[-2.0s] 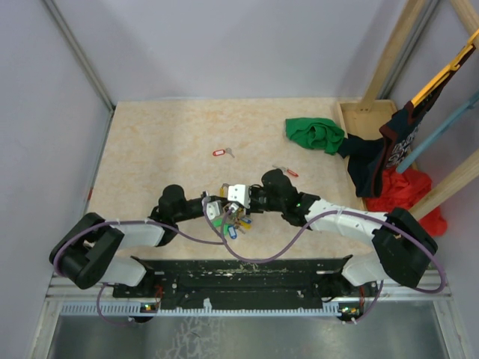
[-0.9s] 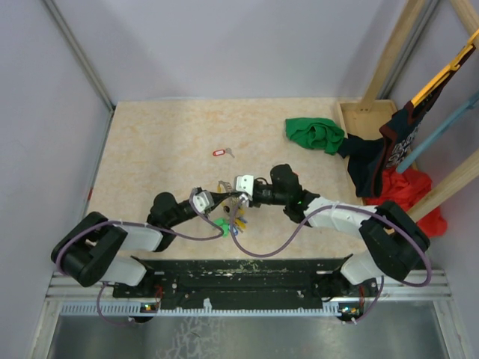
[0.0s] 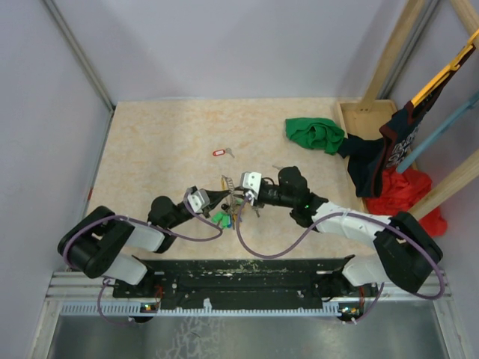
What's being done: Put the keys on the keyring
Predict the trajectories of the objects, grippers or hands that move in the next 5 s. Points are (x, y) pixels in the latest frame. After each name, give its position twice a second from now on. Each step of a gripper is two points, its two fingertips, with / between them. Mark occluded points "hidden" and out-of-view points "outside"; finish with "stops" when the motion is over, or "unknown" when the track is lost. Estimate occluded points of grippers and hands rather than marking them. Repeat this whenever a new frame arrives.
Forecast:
key with yellow tag: (254, 206) (254, 204) (254, 203) (255, 202) (255, 199) (267, 199) stops
robot's left gripper: (230, 191)/(230, 191) (225, 186)/(225, 186) (220, 183)/(220, 183) (220, 182)/(220, 182) (220, 182)/(220, 182) (221, 183)/(221, 183) stops
robot's right gripper: (233, 194)/(234, 189) (248, 198)/(251, 193) (257, 196)/(261, 193) (255, 200)/(259, 199) (255, 199)/(256, 199) (267, 188)/(267, 188) (273, 195)/(273, 195) (263, 191)/(264, 190) (265, 191)/(269, 189) (264, 192)/(267, 191) (265, 194)/(267, 193)

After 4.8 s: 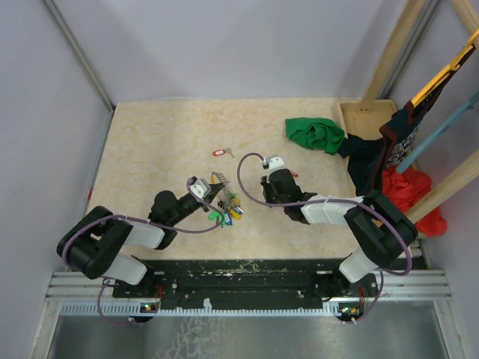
key with yellow tag: (269, 200) (269, 199) (269, 199) (265, 200) (260, 201) (259, 200) (259, 200) (259, 199) (259, 199) (259, 197) (257, 194)
robot's right gripper: (264, 193)/(267, 192) (266, 194)/(267, 194) (266, 192)/(266, 192) (273, 206)/(273, 205) (265, 200)/(268, 198) (265, 200)/(270, 197) (262, 201)/(268, 197) (263, 203)/(267, 201) (263, 201)/(266, 199) (263, 200)/(264, 200) (260, 192)/(260, 192)

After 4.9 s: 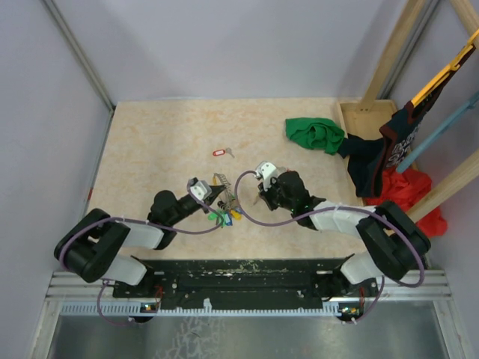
key with yellow tag: (258, 194) (253, 191) (240, 207) (238, 212) stops
robot's left gripper: (226, 186)/(226, 186) (228, 188)/(228, 188) (229, 193)/(229, 193) (229, 199)/(229, 199) stops
robot's right gripper: (260, 194)/(261, 194) (253, 186)/(253, 185) (242, 196)/(242, 195) (240, 202)/(240, 202) (237, 200)/(238, 200) stops

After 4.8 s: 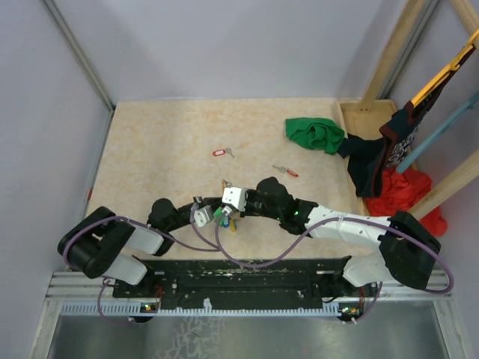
keyring with colorful tagged keys: (228, 209) (228, 209) (228, 209) (228, 209) (228, 209) (227, 207) (226, 204) (224, 201) stops
key with yellow tag: (236, 213) (236, 213) (236, 213) (237, 213) (237, 213) (236, 211) (243, 211) (262, 222) (259, 210) (257, 207) (257, 206)
robot's left gripper: (230, 197)/(230, 197) (230, 197)/(230, 197) (230, 198)/(230, 198) (230, 198)/(230, 198) (230, 198)/(230, 198) (230, 195)/(230, 195) (225, 188)/(225, 188) (222, 184)/(222, 184) stops
robot's right gripper: (237, 198)/(237, 198) (238, 198)/(238, 197) (237, 199)/(237, 198) (237, 198)/(237, 197) (236, 197)/(236, 197) (232, 199)/(233, 198) (256, 212)/(256, 212) (269, 214)/(270, 213) (260, 200)/(261, 200) (257, 200)/(261, 198) (257, 194)/(261, 193)

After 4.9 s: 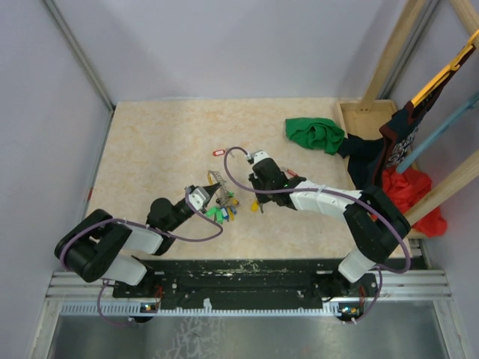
key with yellow tag: (257, 206) (257, 206) (257, 206) (257, 206) (258, 206) (258, 206) (258, 206) (256, 200) (252, 198) stops
robot's left gripper: (221, 183)/(221, 183) (221, 183)/(221, 183) (221, 183)/(221, 183) (221, 183)/(221, 183) (221, 184)/(221, 184) (221, 184)/(221, 184) (221, 184)/(221, 184) (221, 184)/(221, 184) (217, 174)/(217, 174) (215, 176)/(215, 176) (217, 181)/(217, 181)
robot's right gripper: (257, 194)/(261, 193) (256, 196)/(259, 195) (256, 198)/(258, 198) (257, 198)/(258, 198) (257, 200)/(259, 199) (257, 200)/(259, 199) (258, 200)/(258, 200) (255, 193)/(256, 193) (249, 196)/(249, 196) (248, 197)/(249, 196) (251, 193)/(251, 193)

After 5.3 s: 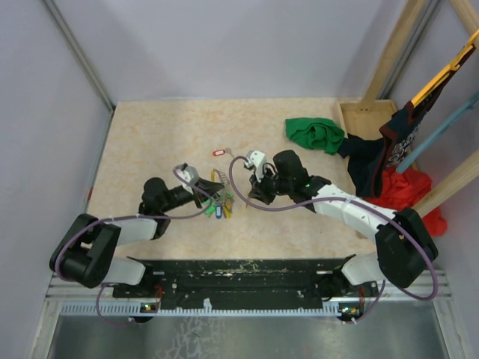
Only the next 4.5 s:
keyring with colorful tagged keys: (220, 197) (228, 198) (232, 198) (234, 201) (235, 206) stops
key with yellow tag: (249, 200) (250, 201) (250, 204) (247, 206) (244, 205) stops
robot's left gripper: (223, 185)/(223, 185) (229, 178)/(229, 178) (234, 188)/(234, 188) (236, 193)/(236, 193) (238, 197)/(238, 197) (236, 201)/(236, 201) (232, 193)/(232, 193) (233, 195)/(233, 195) stops
robot's right gripper: (249, 194)/(249, 194) (248, 198)/(248, 197) (250, 202)/(250, 201) (244, 207)/(244, 206) (241, 200)/(242, 200) (243, 196)/(243, 196) (245, 198)/(245, 198) (241, 200)/(241, 199) stops

